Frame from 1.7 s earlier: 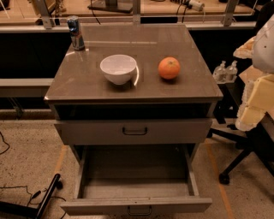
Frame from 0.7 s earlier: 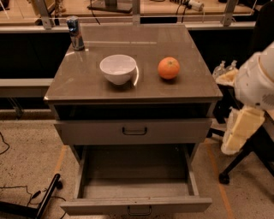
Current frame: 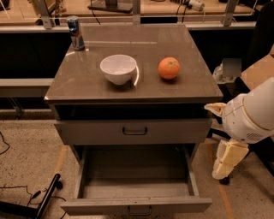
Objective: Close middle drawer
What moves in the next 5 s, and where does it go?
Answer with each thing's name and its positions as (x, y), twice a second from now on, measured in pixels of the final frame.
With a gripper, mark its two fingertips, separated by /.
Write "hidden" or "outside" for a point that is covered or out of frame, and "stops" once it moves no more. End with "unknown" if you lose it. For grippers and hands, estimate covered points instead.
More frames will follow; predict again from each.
robot gripper: (205, 107)/(217, 177) (191, 114)/(204, 178) (181, 124)/(194, 182) (177, 140)/(186, 189) (174, 159)/(179, 188) (172, 177)/(174, 185) (174, 189)/(176, 193) (176, 199)/(178, 203) (176, 208)/(178, 212) (174, 205)/(176, 209) (172, 203)/(174, 206)

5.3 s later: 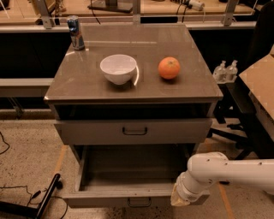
grey drawer with black handle: (136, 176) (136, 173) (136, 172) (136, 172) (136, 172) (136, 172) (136, 172) (136, 172) (136, 171) (136, 168) (136, 165)
robot gripper: (171, 201)/(173, 204) (170, 188)/(172, 192) (168, 178)/(170, 181) (172, 179)/(173, 182) (170, 184)/(171, 187) (164, 191)/(166, 195) (161, 195)/(161, 198) (159, 195)/(160, 198) (158, 194)/(159, 198) (159, 188)/(160, 192) (160, 183)/(161, 186)

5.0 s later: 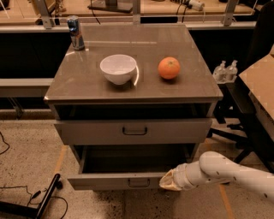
grey drawer with black handle: (136, 165) (136, 161) (135, 160) (135, 160) (135, 159) (135, 158) (135, 157) (135, 154) (135, 153) stops
robot gripper: (160, 183)/(161, 186) (160, 177)/(161, 180) (161, 174)/(162, 177) (158, 176)/(158, 179) (156, 175)/(157, 179) (156, 173)/(157, 177) (156, 173)/(157, 176) (154, 168)/(155, 171) (154, 165)/(155, 168) (154, 163)/(155, 166) (154, 162)/(155, 166)

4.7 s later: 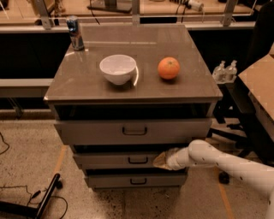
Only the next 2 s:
robot gripper: (153, 162)/(154, 166) (155, 162)/(155, 166) (157, 165)/(158, 168) (160, 168)/(160, 172) (162, 172)/(163, 175)

